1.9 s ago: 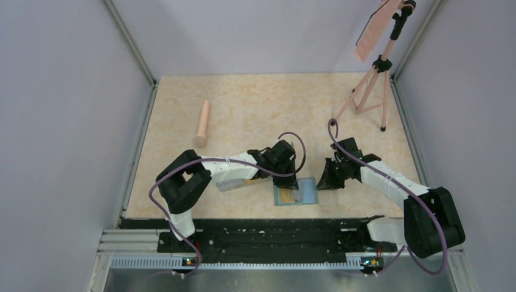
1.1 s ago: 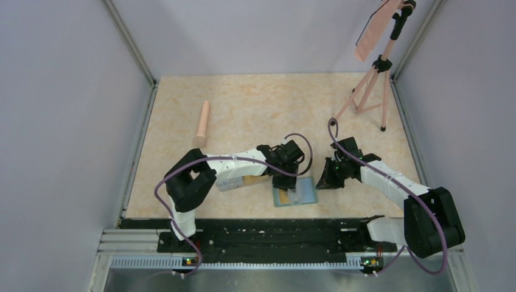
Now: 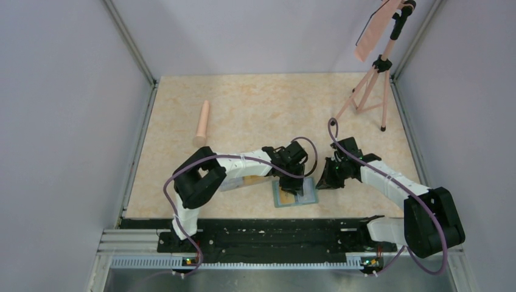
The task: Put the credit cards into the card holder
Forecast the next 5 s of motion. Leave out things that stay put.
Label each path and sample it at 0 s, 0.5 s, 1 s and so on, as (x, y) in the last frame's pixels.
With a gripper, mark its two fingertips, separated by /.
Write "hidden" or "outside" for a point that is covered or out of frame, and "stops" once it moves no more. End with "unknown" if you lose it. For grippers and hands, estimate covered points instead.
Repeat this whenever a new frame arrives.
robot's left gripper: (297, 194)/(302, 194) (297, 191)/(303, 191) (277, 190)/(284, 190) (264, 192)/(270, 191) (268, 187)/(274, 186) (277, 188)/(283, 186) (282, 190)/(287, 189) (277, 189)/(283, 188) (279, 191)/(284, 191) (283, 189)/(287, 189) (285, 186)/(289, 186)
robot's right gripper: (317, 187)/(318, 187) (318, 187)/(319, 187) (314, 175)/(329, 179) (311, 171)/(324, 173) (303, 178)/(304, 178) (296, 190)/(297, 190) (298, 194)/(298, 194) stops

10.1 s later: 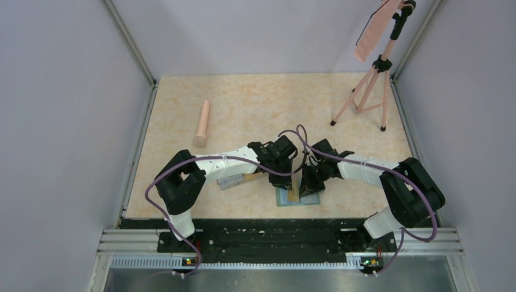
robot's left gripper: (289, 189)/(291, 189) (290, 187)/(290, 187) (307, 189)/(310, 189) (317, 186)/(320, 186) (267, 161)/(271, 160) (223, 167)/(228, 164) (223, 175)/(227, 173) (226, 177)/(230, 176) stops
robot's right gripper: (298, 196)/(299, 196) (299, 187)/(299, 187) (316, 174)/(316, 174) (320, 173)/(320, 173) (298, 168)/(298, 168) (256, 158)/(260, 157) (242, 172)/(249, 171) (240, 173)/(248, 172) (238, 172)/(245, 173) (237, 173)/(238, 173) (235, 172)/(238, 173)

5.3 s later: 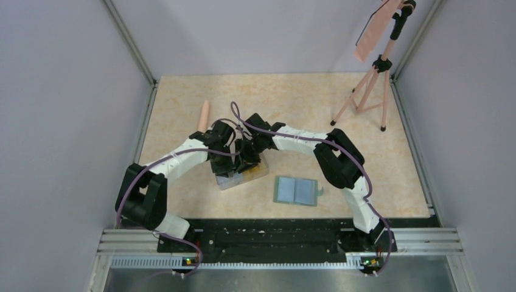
silver card with black stripe: (231, 175) (231, 175) (231, 175) (231, 175) (232, 174) (239, 172) (243, 171) stops
robot's left gripper: (228, 176)/(231, 175) (223, 177)/(228, 176) (227, 178)/(229, 178) (227, 178)/(227, 178) (227, 177)/(227, 177) (235, 175)/(239, 173) (238, 173)/(243, 171) (243, 171)/(246, 170) (240, 168)/(243, 166) (226, 178)/(229, 177) (225, 177)/(227, 177)
robot's right gripper: (234, 172)/(239, 172) (234, 173)/(240, 173) (234, 174)/(240, 174) (234, 174)/(239, 174) (237, 175)/(244, 175) (243, 171)/(251, 171) (249, 164)/(257, 164) (249, 164)/(257, 164) (249, 164)/(257, 164) (250, 168)/(256, 168) (243, 167)/(250, 165)

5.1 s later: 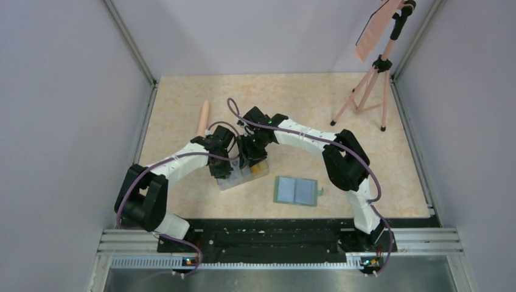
silver card with black stripe: (243, 170) (240, 170) (239, 170) (239, 170) (239, 170) (238, 169) (238, 167) (258, 143) (264, 154) (267, 157) (272, 165)
robot's left gripper: (224, 178)/(227, 177) (225, 178)/(227, 177) (225, 178)/(227, 177) (223, 179)/(227, 178) (221, 171)/(225, 170) (219, 170)/(224, 169) (219, 170)/(223, 169) (231, 163)/(240, 158) (256, 154)/(261, 152) (262, 152)/(263, 152) (264, 158)/(264, 158)
robot's right gripper: (241, 168)/(249, 166) (241, 175)/(249, 172) (246, 172)/(246, 172) (248, 171)/(248, 170) (245, 172)/(245, 171) (239, 171)/(239, 171) (243, 169)/(243, 169) (263, 148)/(264, 148) (272, 158)/(272, 158) (271, 156)/(271, 156) (280, 158)/(289, 161)

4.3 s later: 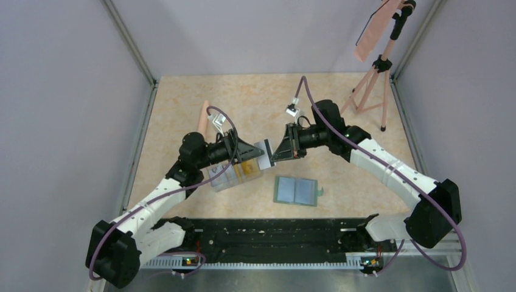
silver card with black stripe: (264, 154) (270, 162) (278, 173) (285, 184) (288, 190) (290, 189) (293, 188) (294, 191) (292, 191) (290, 190) (292, 185)
robot's left gripper: (261, 152)/(263, 151) (263, 153)/(263, 153) (277, 172)/(277, 172) (286, 190)/(286, 190) (289, 188)/(289, 188) (292, 186)/(292, 186) (294, 187)/(294, 187) (295, 190)/(295, 190) (292, 189)/(292, 189) stops
robot's right gripper: (271, 159)/(271, 159) (271, 157)/(276, 158) (298, 172)/(310, 175) (313, 191)/(326, 194) (313, 190)/(326, 193) (314, 192)/(326, 195) (314, 191)/(325, 194) (317, 193)/(321, 195) (317, 193)/(324, 195) (322, 193)/(322, 193) (322, 193)/(322, 193)

